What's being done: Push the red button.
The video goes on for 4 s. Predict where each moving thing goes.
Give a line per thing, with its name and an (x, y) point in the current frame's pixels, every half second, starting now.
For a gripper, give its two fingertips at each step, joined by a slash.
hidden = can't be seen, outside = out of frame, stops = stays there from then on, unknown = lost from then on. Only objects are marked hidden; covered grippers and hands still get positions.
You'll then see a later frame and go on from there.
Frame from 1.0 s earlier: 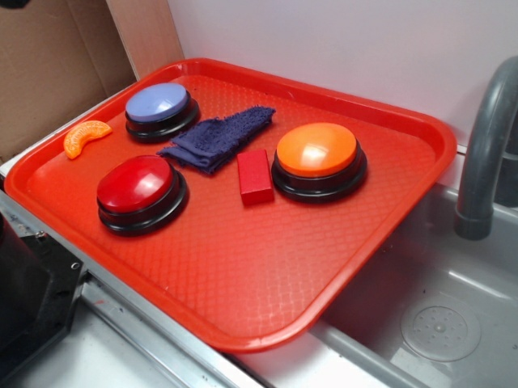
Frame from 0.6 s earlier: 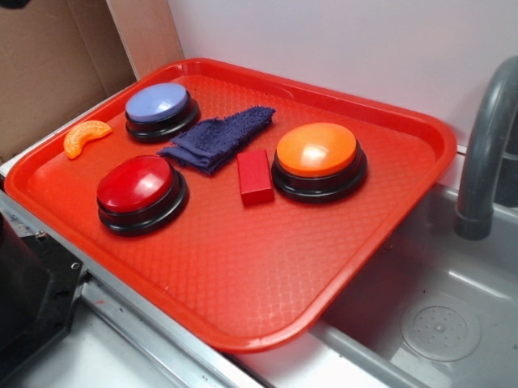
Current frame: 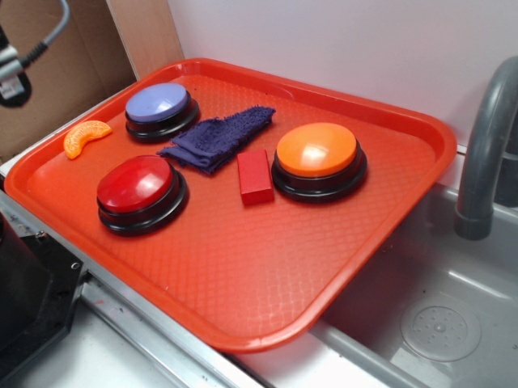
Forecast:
robot's right gripper: (8, 81)/(30, 101) (91, 111)/(118, 138) (129, 150)/(153, 180) (143, 167)/(166, 195) (127, 158)/(152, 186) (123, 110)/(151, 132) (102, 83)/(133, 105) (87, 63)/(118, 82) (82, 50)/(112, 66)

